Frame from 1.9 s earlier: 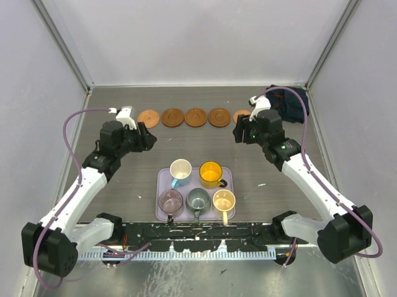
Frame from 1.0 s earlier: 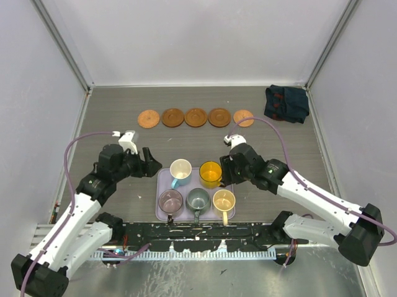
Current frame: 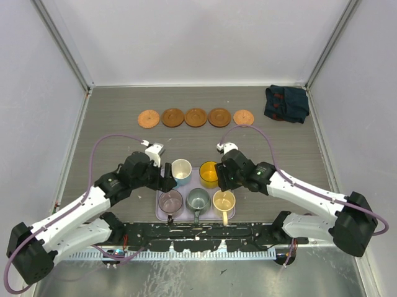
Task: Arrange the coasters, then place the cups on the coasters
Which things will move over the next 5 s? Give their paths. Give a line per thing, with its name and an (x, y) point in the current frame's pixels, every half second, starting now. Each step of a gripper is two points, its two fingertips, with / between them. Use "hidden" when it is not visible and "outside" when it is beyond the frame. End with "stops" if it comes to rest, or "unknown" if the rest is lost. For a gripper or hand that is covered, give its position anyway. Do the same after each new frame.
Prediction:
yellow mug with black handle: (211, 174) (210, 174) (209, 172) (212, 171) (215, 167) (225, 136) (242, 117) (249, 109) (246, 106) stops
robot's left gripper: (163, 178)/(176, 183) (165, 179)/(179, 183) (166, 179)/(180, 184) (166, 179)/(180, 184) (166, 176)/(179, 181) (164, 173)/(177, 178) (154, 159)/(172, 164) (146, 154)/(165, 157) stops
robot's right gripper: (219, 185)/(229, 181) (217, 186)/(227, 182) (218, 185)/(223, 183) (218, 184)/(222, 182) (222, 176)/(225, 174) (228, 148)/(231, 146) (245, 126)/(248, 126) (249, 119)/(253, 119) (245, 116)/(249, 115) stops

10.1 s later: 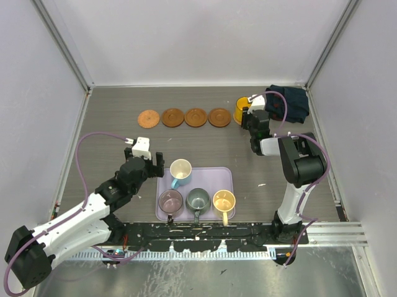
cream mug: (224, 204) (224, 204) (224, 204) (224, 204) (224, 204) (222, 206) (215, 213) (218, 211) (223, 206) (224, 191) (221, 183)
robot's left gripper: (143, 157)/(163, 160) (143, 156)/(163, 159) (143, 157)/(163, 159) (144, 161)/(164, 164) (143, 164)/(162, 167) (142, 166)/(161, 168) (142, 166)/(161, 168) stops
robot's right gripper: (244, 115)/(250, 114) (243, 116)/(251, 115) (252, 109)/(262, 110) (232, 157)/(240, 156) (221, 195)/(238, 192) (218, 211)/(235, 205) (215, 222)/(231, 215) (230, 211)/(232, 210) (234, 205)/(236, 205) (234, 188)/(235, 187) (231, 178)/(232, 178)

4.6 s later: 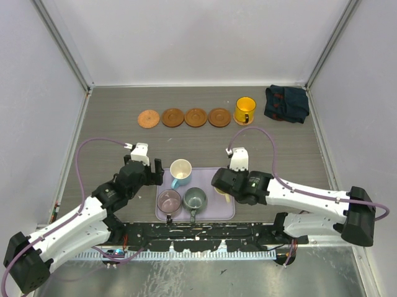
cream mug: (223, 186) (221, 182) (218, 177) (218, 176) (218, 175) (217, 174) (217, 165) (219, 136) (222, 111) (221, 106) (222, 107)
robot's right gripper: (234, 183)/(235, 183) (229, 176)/(231, 176) (218, 170)/(231, 168) (217, 180)/(229, 177) (217, 186)/(226, 184) (219, 186)/(222, 185) (220, 180)/(223, 179) (222, 149)/(225, 148) (220, 122)/(223, 122) (220, 116)/(223, 116) (222, 116)/(225, 116)

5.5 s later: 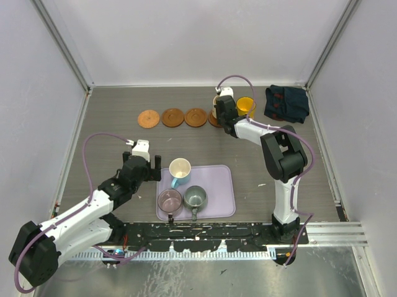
robot's right gripper: (221, 117)/(224, 116) (221, 119)/(224, 119) (221, 120)/(223, 119) (219, 121)/(222, 121) (221, 120)/(224, 120) (220, 120)/(223, 119) (219, 119)/(223, 119) (217, 118)/(223, 117) (216, 119)/(224, 119) (218, 123)/(230, 122) (213, 148)/(226, 146)

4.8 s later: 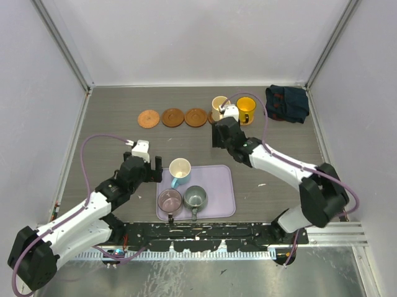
gray-green mug: (195, 199) (195, 199) (195, 199) (195, 199) (195, 199) (196, 198) (197, 197) (197, 197) (196, 197) (203, 193) (210, 187)
robot's left gripper: (141, 165)/(162, 168) (146, 165)/(166, 168) (146, 166)/(165, 169) (147, 167)/(166, 169) (147, 168)/(167, 171) (148, 170)/(167, 173) stops
robot's right gripper: (215, 138)/(228, 136) (203, 171)/(217, 167) (193, 213)/(208, 205) (188, 223)/(205, 216) (192, 214)/(205, 210) (196, 212)/(208, 209) (201, 213)/(212, 210) (200, 213)/(207, 210) (200, 213)/(204, 211) (205, 207)/(209, 206) (212, 186)/(216, 185)

